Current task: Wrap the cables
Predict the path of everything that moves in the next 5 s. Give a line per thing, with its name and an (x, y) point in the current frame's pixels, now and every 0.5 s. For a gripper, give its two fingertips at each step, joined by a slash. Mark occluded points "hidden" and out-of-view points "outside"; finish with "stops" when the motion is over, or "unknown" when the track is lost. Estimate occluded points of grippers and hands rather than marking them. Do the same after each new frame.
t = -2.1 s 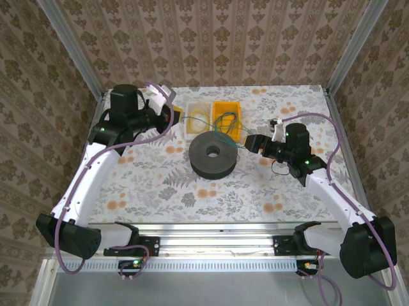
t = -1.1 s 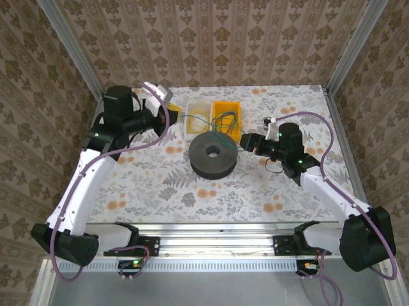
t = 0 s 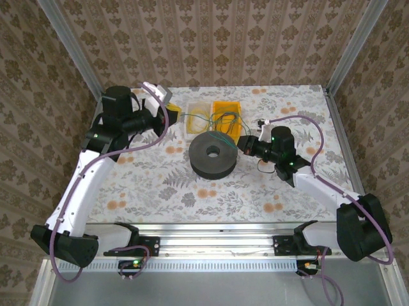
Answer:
green cable: (222, 124) (226, 124) (235, 130) (242, 127) (237, 120) (229, 114) (224, 109) (217, 113) (215, 116) (213, 118) (210, 116)
robot's left gripper: (180, 110)/(180, 111) (173, 109)/(173, 110) (165, 109)/(165, 110) (158, 110)/(159, 110) (141, 97)/(142, 97) (128, 88)/(129, 88) (122, 73)/(122, 74) (155, 78)/(156, 79) (154, 77)/(155, 77) (157, 74)/(158, 74) (159, 72)/(160, 73)
robot's right gripper: (235, 140)/(236, 140) (255, 135)/(256, 135) (274, 141)/(275, 141) (292, 136)/(293, 136) (300, 130)/(301, 130) (299, 122)/(300, 122) (289, 118)/(290, 118) (256, 120)/(267, 122) (256, 127)/(275, 128) (253, 136)/(274, 139) (255, 134)/(279, 135)

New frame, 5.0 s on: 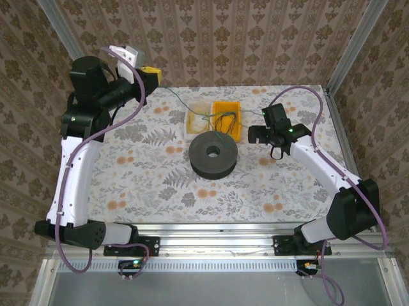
green cable: (210, 116) (210, 119) (210, 125) (206, 119) (204, 117) (235, 100) (232, 90) (215, 89) (197, 90) (186, 92) (183, 94)
robot's left gripper: (159, 72)/(160, 73) (158, 74)/(159, 75) (159, 74)/(160, 75) (160, 75)/(161, 75) (158, 76)/(159, 77) (121, 78)/(121, 78) (81, 65)/(82, 65) (50, 43)/(51, 43) (13, 36)/(14, 36) outside/(0, 29) outside
robot's right gripper: (254, 134)/(278, 134) (253, 126)/(273, 128) (231, 133)/(245, 127) (209, 144)/(223, 138) (207, 133)/(208, 132) (271, 98)/(272, 98) (295, 103)/(296, 103) (301, 109)/(302, 110) (303, 114)/(304, 114) (304, 117)/(305, 118) (308, 127)/(309, 127)

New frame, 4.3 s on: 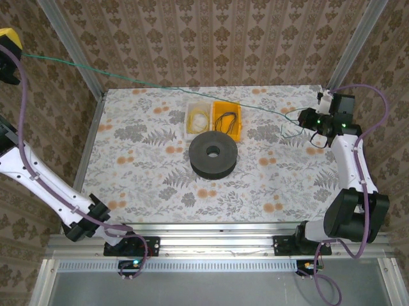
green cable: (187, 91) (184, 93) (182, 95) (178, 93) (175, 88) (175, 90) (173, 93) (199, 133) (215, 142) (217, 122) (221, 111)
robot's left gripper: (5, 32)/(6, 32) outside outside outside outside outside outside (60, 48)/(61, 48) (105, 58)/(105, 58) (113, 60)/(114, 60) (120, 64)/(121, 64)
robot's right gripper: (303, 116)/(304, 117) (309, 127)/(310, 127) (314, 134)/(315, 134) (334, 147)/(335, 148) (338, 147)/(339, 148) (342, 145)/(343, 145) (337, 147)/(338, 148) (300, 128)/(301, 128) (293, 128)/(296, 128) (289, 125)/(305, 128) (307, 116)/(330, 126)

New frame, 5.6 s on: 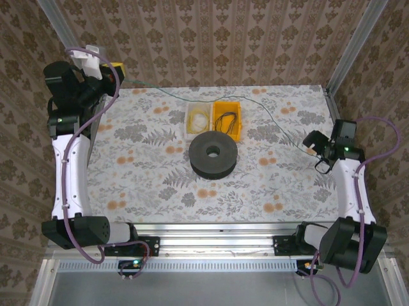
green cable: (227, 98) (230, 100) (230, 91) (239, 101) (246, 100) (241, 91) (229, 96) (226, 99) (234, 99) (242, 108) (243, 117)
robot's left gripper: (121, 66)/(122, 66) (122, 67)/(122, 68) (106, 72)/(107, 72) (142, 87)/(143, 87) (152, 83)/(153, 84) (139, 77)/(140, 77) (93, 80)/(94, 80) (99, 88)/(101, 88) (129, 87)/(130, 88) (132, 98)/(133, 98) (145, 106)/(146, 107)
robot's right gripper: (311, 141)/(331, 156) (298, 163)/(315, 179) (294, 137)/(311, 150) (289, 99)/(306, 110) (275, 84)/(294, 94) (275, 87)/(296, 95) (253, 142)/(272, 148) (257, 139)/(274, 148) (258, 111)/(273, 121) (270, 94)/(283, 104) (259, 95)/(271, 105)

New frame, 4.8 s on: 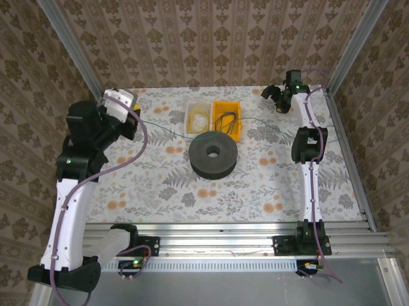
green cable: (243, 119) (242, 114) (241, 109) (241, 106) (241, 106) (242, 106) (242, 106) (245, 105) (255, 109) (266, 111) (266, 115)
robot's left gripper: (137, 106)/(138, 107) (140, 96)/(141, 96) (118, 71)/(119, 72) (115, 68)/(116, 68) (122, 69)/(123, 70) (124, 70)/(125, 70) (125, 70)/(126, 71) (129, 71)/(130, 71) (144, 69)/(145, 70) (152, 76)/(153, 77) (150, 76)/(151, 76)
robot's right gripper: (264, 96)/(276, 106) (257, 72)/(272, 82) (229, 100)/(245, 105) (233, 147)/(248, 150) (226, 152)/(239, 156) (222, 150)/(231, 155) (221, 149)/(231, 155) (227, 131)/(245, 133) (192, 124)/(208, 106) (162, 102)/(175, 83) (162, 93)/(163, 92)

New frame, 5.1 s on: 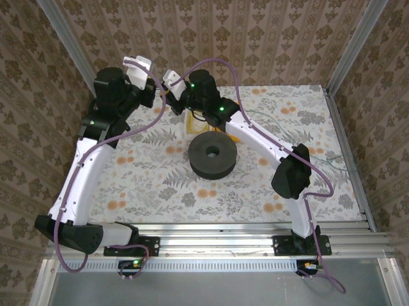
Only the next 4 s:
green cable: (266, 116) (263, 118) (261, 120) (258, 122) (258, 120) (258, 119) (258, 117) (261, 117) (263, 117)
robot's left gripper: (149, 76)/(150, 77) (152, 84)/(153, 84) (142, 74)/(143, 74) (130, 66)/(131, 66) (142, 63)/(143, 63) (150, 55)/(152, 55) (130, 65)/(145, 70) (132, 103)/(158, 110) (159, 143)/(177, 144)
robot's right gripper: (162, 92)/(163, 91) (158, 79)/(159, 78) (160, 79)/(166, 72) (173, 81)/(174, 81) (172, 78)/(172, 78) (169, 85)/(169, 85) (190, 72)/(191, 71) (189, 79)/(189, 78) (192, 83)/(192, 83)

